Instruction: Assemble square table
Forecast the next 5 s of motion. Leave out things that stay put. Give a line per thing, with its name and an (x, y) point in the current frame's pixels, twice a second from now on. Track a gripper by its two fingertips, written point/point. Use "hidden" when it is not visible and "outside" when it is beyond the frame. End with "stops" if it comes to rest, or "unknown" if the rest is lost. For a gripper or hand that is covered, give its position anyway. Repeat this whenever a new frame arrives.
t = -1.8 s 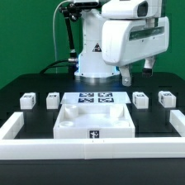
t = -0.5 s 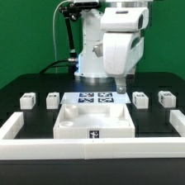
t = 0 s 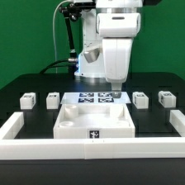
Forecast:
white square tabletop: (94, 121) (94, 121) (94, 121) (94, 121) (94, 121) (94, 121) (94, 121) (95, 122) (101, 123) (123, 124) (140, 127)
gripper: (117, 96)/(117, 87) (111, 99)/(110, 89) (106, 103)/(102, 93) (100, 107)/(98, 96) (99, 109)/(97, 98) (98, 114)/(97, 102) (98, 113)/(97, 106) (98, 110)/(98, 109) (100, 110)/(100, 108) (121, 111)/(121, 110) (137, 115)/(136, 114)

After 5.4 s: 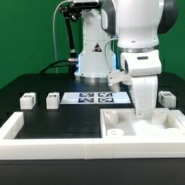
gripper: (139, 115)/(138, 114) (140, 118)/(137, 111) (140, 120)/(136, 109) (144, 103)/(146, 94) (146, 99)/(153, 91) (144, 97)/(162, 91) (155, 94)/(179, 91) (156, 94)/(181, 91) (154, 90)/(178, 88) (155, 89)/(178, 88) (157, 91)/(180, 90)

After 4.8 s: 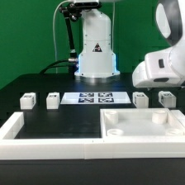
white table leg: (167, 99) (167, 99) (167, 99) (168, 99) (168, 99) (166, 82) (169, 86) (171, 79) (174, 77) (179, 76) (175, 82)
gripper: (153, 90)/(176, 89) (158, 93)/(181, 92) (156, 96)/(178, 95) (162, 96)/(172, 96) (162, 95)/(171, 94) (160, 79)/(170, 78) (161, 85)/(172, 83) (163, 75)/(175, 73) (165, 78)/(177, 77) (171, 75)/(183, 73) (171, 77)/(183, 75)

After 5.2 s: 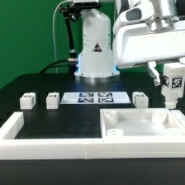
white table leg: (173, 85) (175, 93) (178, 101) (177, 107) (177, 111) (177, 114) stops
gripper: (165, 82)/(179, 80) (162, 87)/(175, 85) (169, 96)/(183, 94) (168, 106)/(181, 103) (164, 112)/(178, 110) (168, 113)/(181, 111) (160, 114)/outside (160, 110)/outside (163, 100)/outside (163, 103)/outside (165, 103)/outside

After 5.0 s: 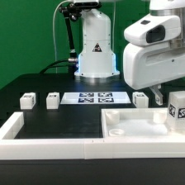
gripper: (165, 103)/outside (165, 103)/outside (165, 102)/outside (173, 101)/outside (172, 101)/outside (172, 99)/outside (175, 98)/outside (171, 98)/outside (168, 100)/outside (168, 103)/outside (175, 105)/outside

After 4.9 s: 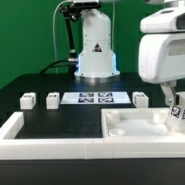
gripper: (175, 104)/outside (179, 103)/outside (180, 103)/outside (174, 103)/outside (170, 102)/outside (167, 101)/(183, 102) (170, 100)/(182, 102) (172, 100)/(182, 103) (166, 99)/outside (164, 106)/outside (163, 109)/outside

